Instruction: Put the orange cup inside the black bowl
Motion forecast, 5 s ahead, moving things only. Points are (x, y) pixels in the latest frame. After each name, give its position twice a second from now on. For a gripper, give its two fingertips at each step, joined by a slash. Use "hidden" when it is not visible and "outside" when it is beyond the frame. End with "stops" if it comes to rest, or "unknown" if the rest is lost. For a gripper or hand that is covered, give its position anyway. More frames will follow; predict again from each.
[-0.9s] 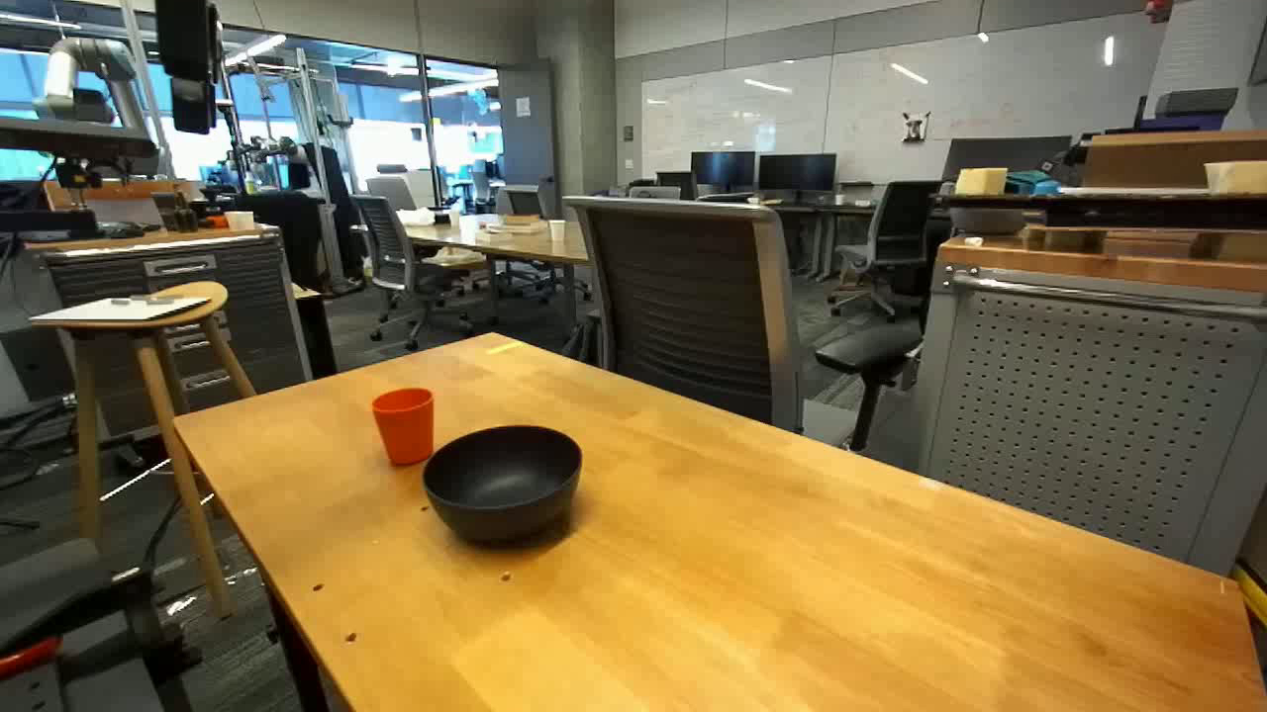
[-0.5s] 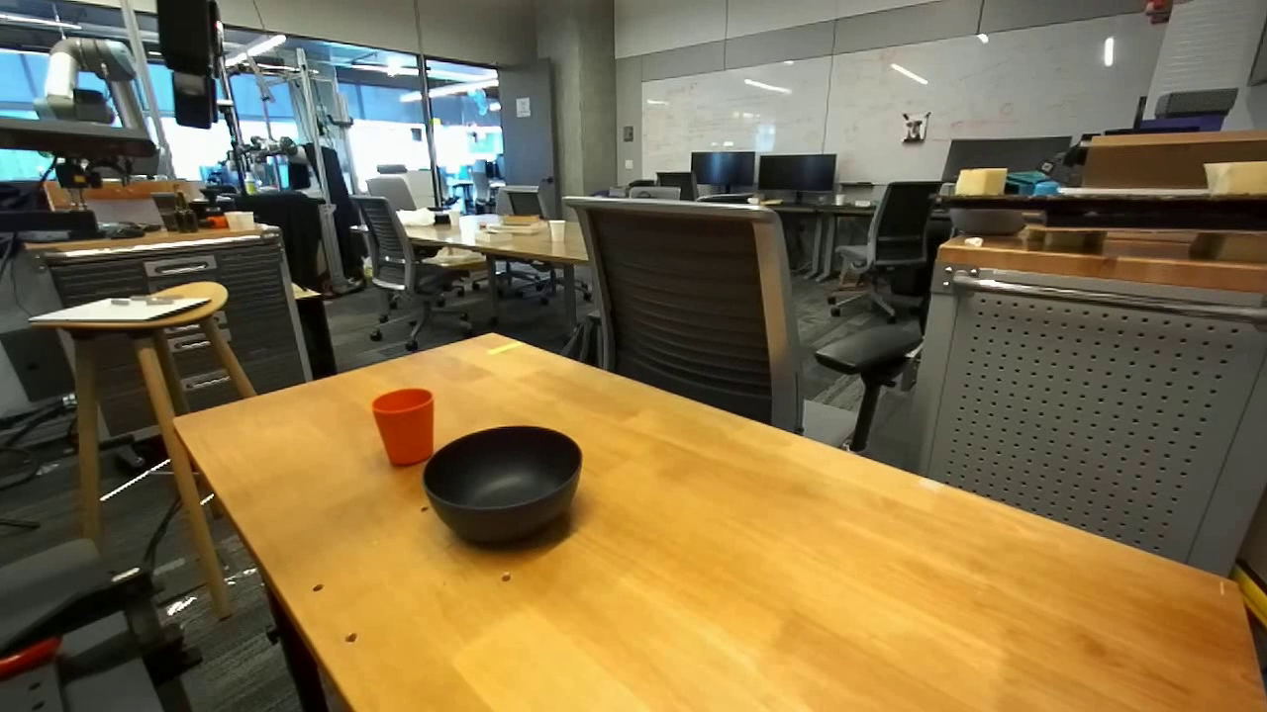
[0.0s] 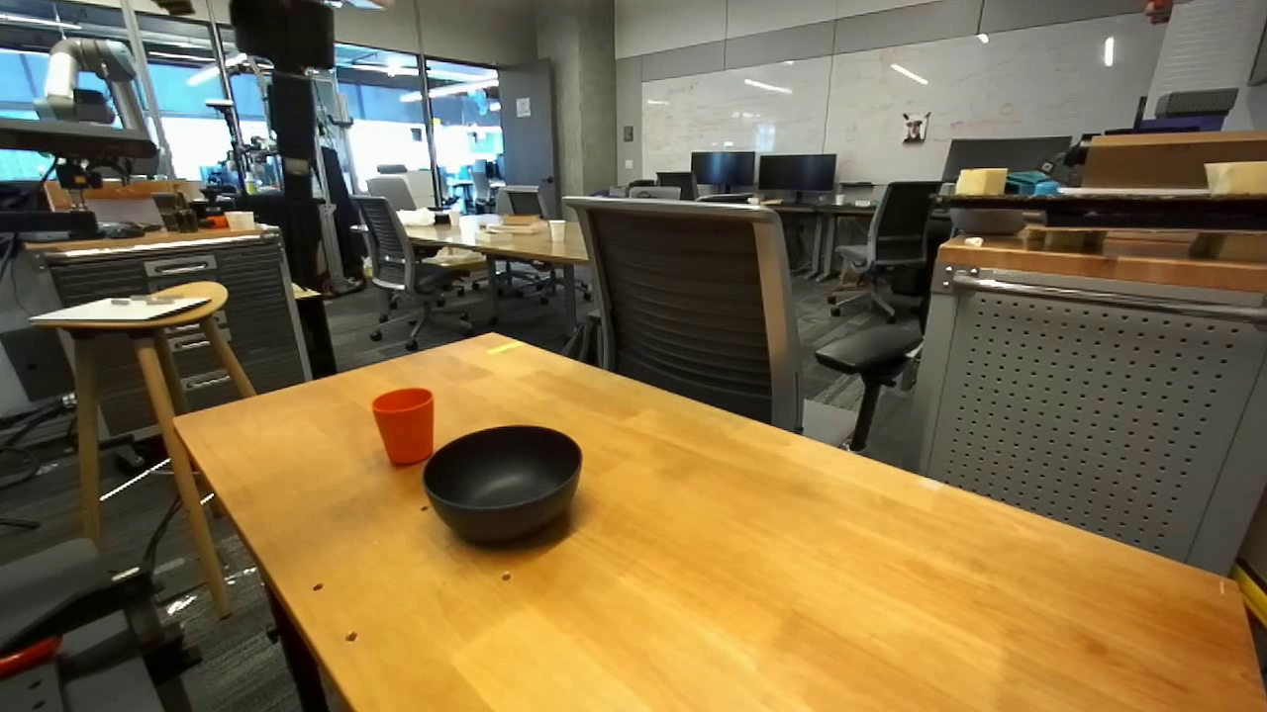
orange cup: (404, 425) (404, 425) (404, 425) (404, 425) (399, 425) (390, 429) (397, 420) (419, 386) (441, 372) (462, 409) (477, 456)
gripper: (302, 201)/(298, 189) (386, 304)/(375, 285) (388, 372)/(376, 350) (392, 420)/(382, 397) (388, 438)/(380, 418) (394, 457)/(390, 445) (397, 442)/(397, 440) (424, 409)/(425, 408) (432, 363)/(433, 361) (448, 414)/(450, 413) (460, 473)/(462, 471)

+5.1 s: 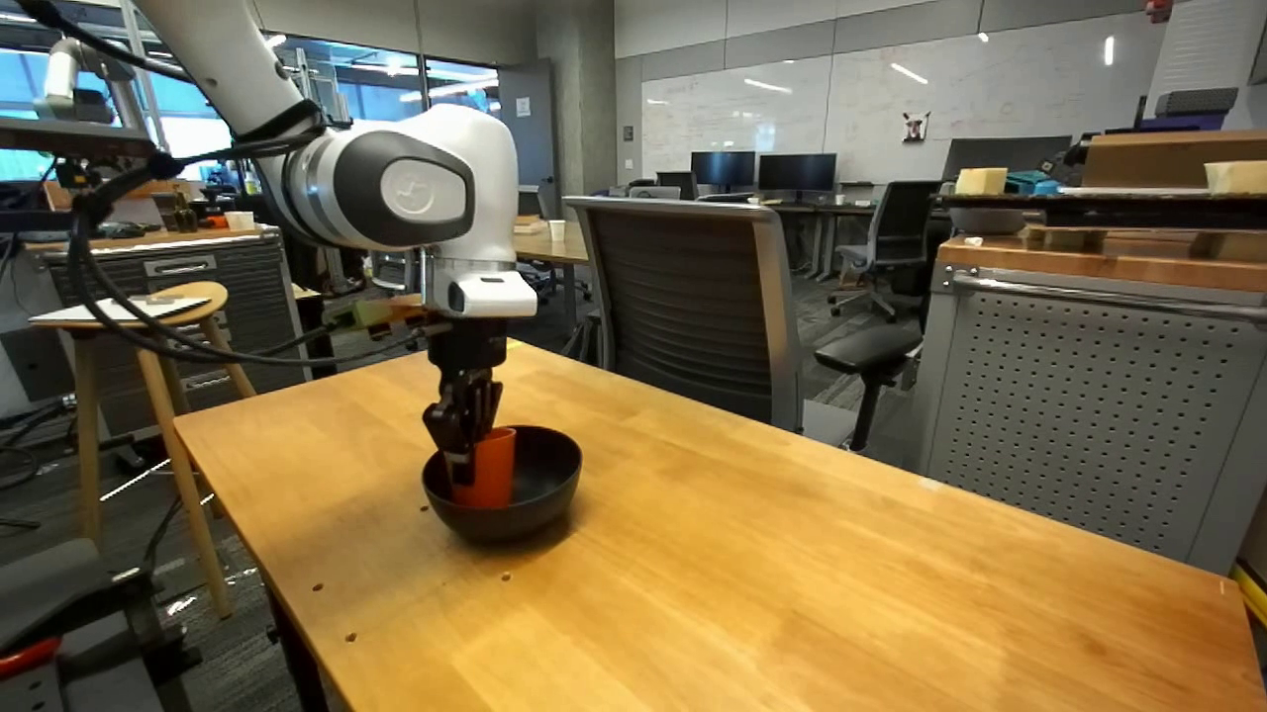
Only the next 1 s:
gripper: (466, 483)/(468, 481) (465, 479)/(482, 459) (386, 370)/(414, 350)

